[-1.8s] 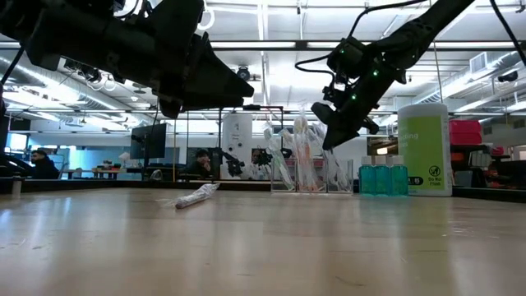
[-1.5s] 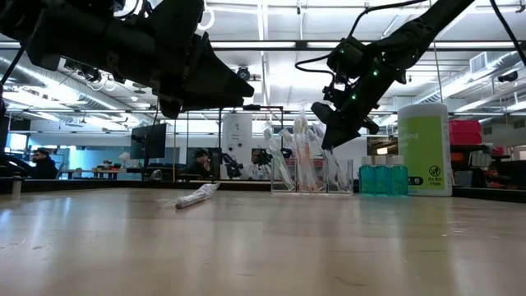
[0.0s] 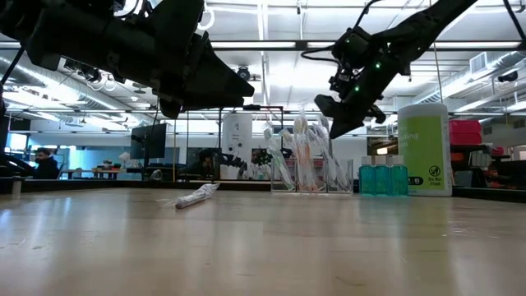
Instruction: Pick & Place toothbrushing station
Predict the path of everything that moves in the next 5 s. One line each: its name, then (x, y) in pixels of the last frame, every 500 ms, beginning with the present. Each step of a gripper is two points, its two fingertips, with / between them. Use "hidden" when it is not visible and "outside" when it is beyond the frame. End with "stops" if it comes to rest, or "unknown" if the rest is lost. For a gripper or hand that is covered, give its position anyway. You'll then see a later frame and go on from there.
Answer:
robot's left gripper: (244, 102)/(252, 91) (244, 102)/(252, 92) (244, 102)/(252, 92) (244, 103)/(252, 92) (244, 103)/(252, 92) (243, 103)/(251, 93) (191, 139)/(200, 136) (176, 174)/(191, 167) (193, 182)/(211, 174) (205, 196)/(221, 189) (211, 197)/(219, 193)
robot's right gripper: (331, 137)/(332, 137) (329, 125)/(331, 126) (318, 122)/(328, 124) (323, 140)/(324, 140) (322, 134)/(326, 135) (312, 107)/(324, 113) (277, 77)/(282, 85) (251, 128)/(258, 135) (249, 122)/(255, 127) (249, 120)/(253, 123) (251, 122)/(252, 122)

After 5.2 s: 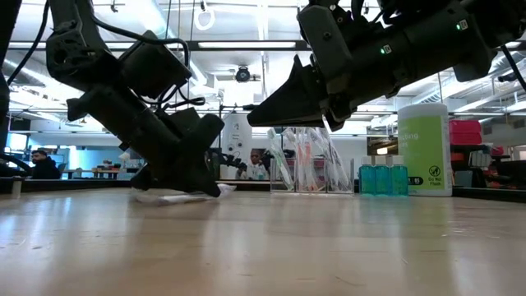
wrapped purple toothbrush: (187, 197) (203, 172) (230, 66) (217, 39) (205, 19) (207, 30) (226, 75) (285, 88) (346, 53) (349, 69) (342, 116)
robot's left gripper: (212, 197)/(217, 195) (236, 163)/(237, 163) (257, 44)/(257, 44) (239, 10)/(239, 10) outside outside outside (207, 29)/(218, 17) (214, 130)/(227, 126) (236, 152)/(251, 147) (238, 150)/(253, 144)
robot's right gripper: (251, 122)/(251, 122) (252, 124)/(256, 127) (278, 128)/(286, 140) (235, 25)/(249, 52) outside/(225, 17) (214, 16)/(216, 20) (220, 68)/(222, 70) (272, 101)/(273, 102) (348, 45)/(349, 46) (347, 63)/(349, 64) (337, 120)/(339, 120)

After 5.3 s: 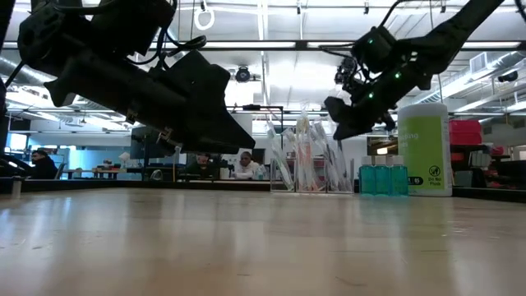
wrapped purple toothbrush: (339, 141) (339, 154) stops
robot's left gripper: (239, 150)/(253, 144) (239, 150)/(253, 144) (239, 151)/(253, 144) (239, 111)/(252, 101) (187, 42)/(189, 22) (160, 51)/(159, 30) (161, 54)/(160, 33) (161, 55)/(160, 34) (158, 45)/(156, 28) (131, 29)/(131, 29) (133, 37)/(133, 37)
robot's right gripper: (335, 137)/(336, 137) (334, 155)/(336, 155) (331, 152)/(341, 154) (337, 121)/(349, 128) (351, 52)/(352, 64) (394, 22)/(393, 24) (432, 28)/(431, 29) (425, 46)/(425, 46) (426, 62)/(425, 63) (427, 60)/(423, 64) (428, 57)/(422, 64)

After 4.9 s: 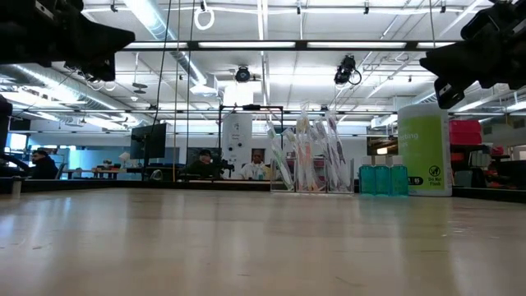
robot's left gripper: (133, 37)/(133, 37) (135, 47)/(135, 47) (137, 72)/(137, 71) (140, 74)/(139, 73) stops

